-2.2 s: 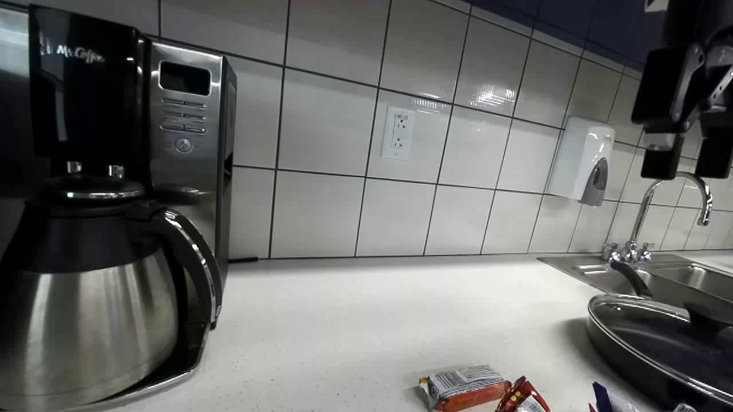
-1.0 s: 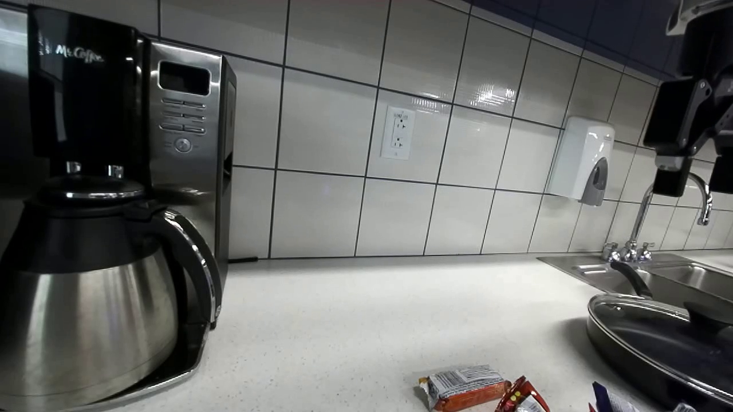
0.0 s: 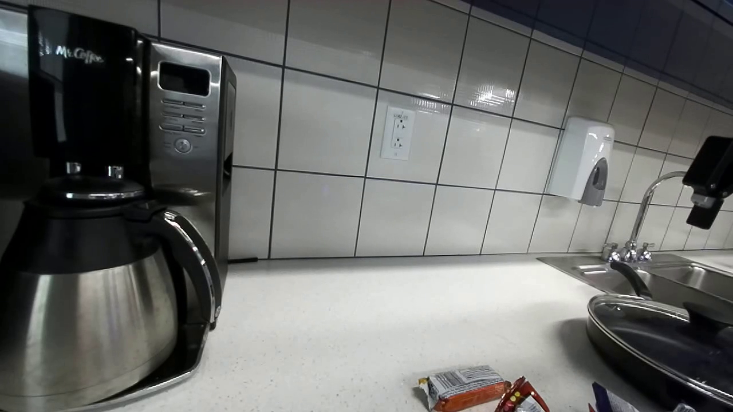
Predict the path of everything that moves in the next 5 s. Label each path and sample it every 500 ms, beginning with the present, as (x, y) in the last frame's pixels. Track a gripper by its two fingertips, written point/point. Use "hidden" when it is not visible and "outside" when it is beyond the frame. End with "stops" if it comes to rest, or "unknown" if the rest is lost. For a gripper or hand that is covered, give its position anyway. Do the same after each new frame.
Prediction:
glass pan lid with black knob: (685, 341) (685, 341) (685, 341) (685, 341) (685, 341) (685, 341) (685, 341) (683, 339) (666, 328) (636, 311) (602, 295)
gripper: outside/(699, 226) outside/(702, 255) outside/(694, 288) outside/(694, 314) outside/(690, 320) outside/(682, 314) (732, 328)/(680, 318) (728, 326)/(679, 317) (710, 306)/(663, 299) (668, 283)/(624, 277) (615, 268)/(576, 263)

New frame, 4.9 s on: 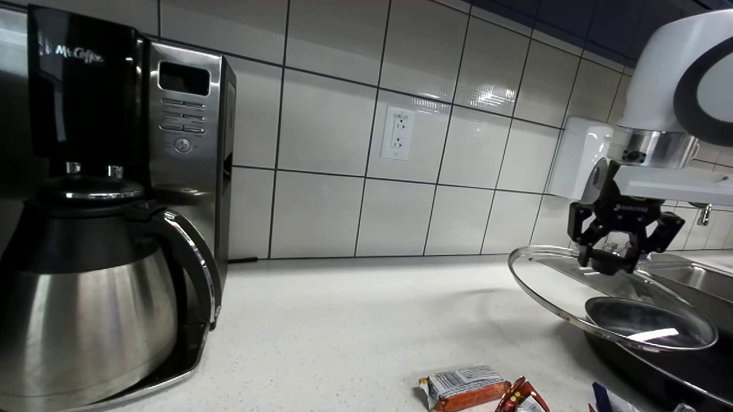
glass pan lid with black knob: (610, 296) (555, 288) (518, 289) (499, 297) (490, 306) (485, 314) (487, 318) (486, 325) stops
gripper: (623, 270)/(583, 265) (566, 262)/(531, 258) (528, 260)/(495, 259) (512, 270)/(479, 269) (503, 279)/(471, 279) (496, 288)/(464, 288) (498, 290)/(466, 290) (505, 278)/(458, 277) (502, 255)/(453, 254) (508, 238)/(457, 240) (510, 234)/(458, 241)

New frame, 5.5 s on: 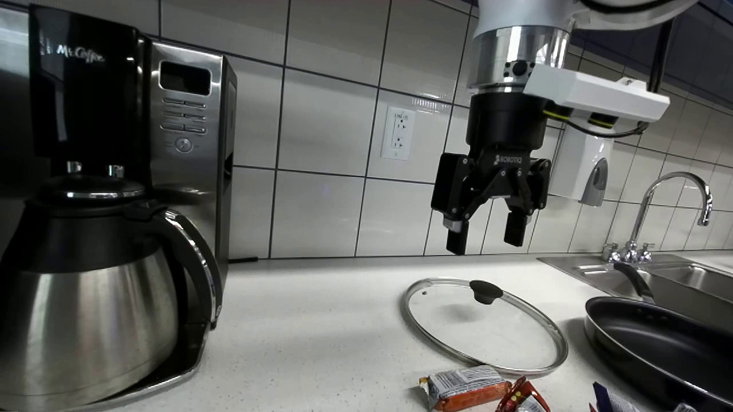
gripper: (509, 244)/(456, 253) (507, 253)/(458, 265) (507, 273)/(454, 292) (517, 295)/(446, 314) (514, 338)/(417, 347) (475, 371)/(374, 368) (453, 404)/(346, 394) outside/(335, 404) (404, 411)/(305, 397) outside/(281, 405) outside

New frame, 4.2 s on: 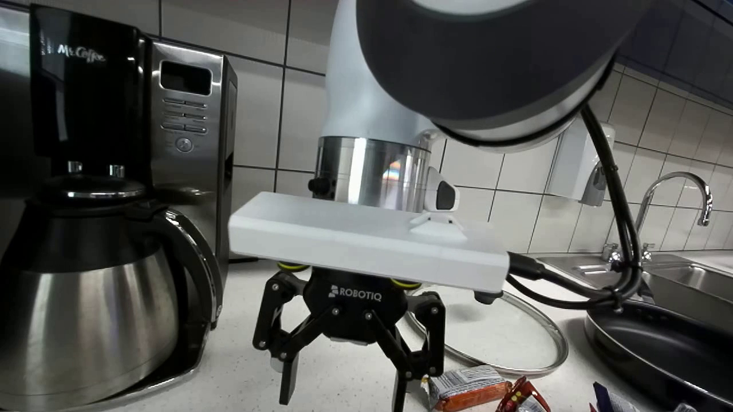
gripper: (391, 411)/(291, 397) outside outside outside outside outside outside outside outside (359, 394)/(312, 389) (416, 388)/(299, 376)

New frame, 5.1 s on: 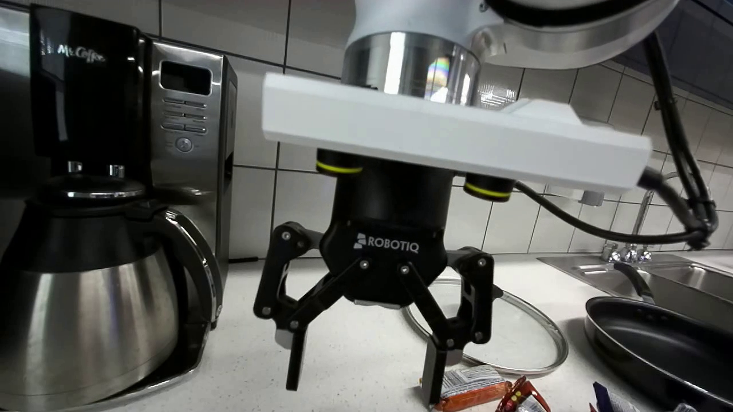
red chip bag: hidden hidden hidden hidden hidden hidden hidden (369, 410) (375, 393) (429, 370) (500, 346)
gripper: (423, 394)/(300, 382) outside outside outside outside outside outside outside (387, 403)/(386, 403) (438, 346)/(437, 346) (514, 325)/(513, 325)

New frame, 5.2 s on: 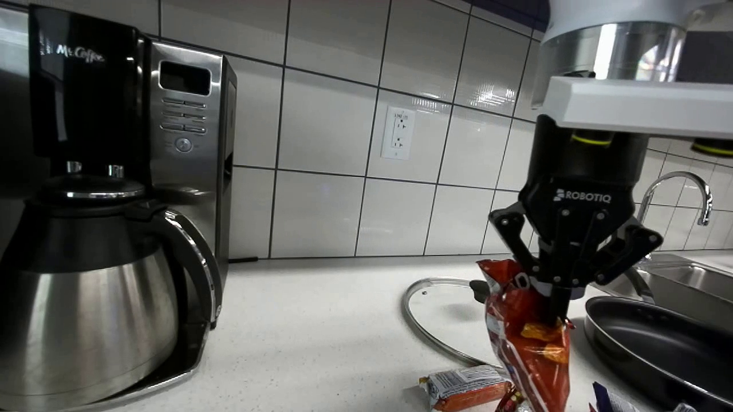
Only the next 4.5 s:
red chip bag: (528, 336) (601, 331) (655, 327) (703, 323) (707, 331) (708, 339) (693, 343) (665, 341) (642, 337) (634, 337)
gripper: (549, 321)/(548, 321) (629, 318)/(628, 318) (678, 308)/(677, 308) (725, 313)/(724, 313) outside outside (712, 347)/(711, 346) (681, 348)/(680, 348) (644, 340)/(643, 339) (645, 347)/(626, 340)

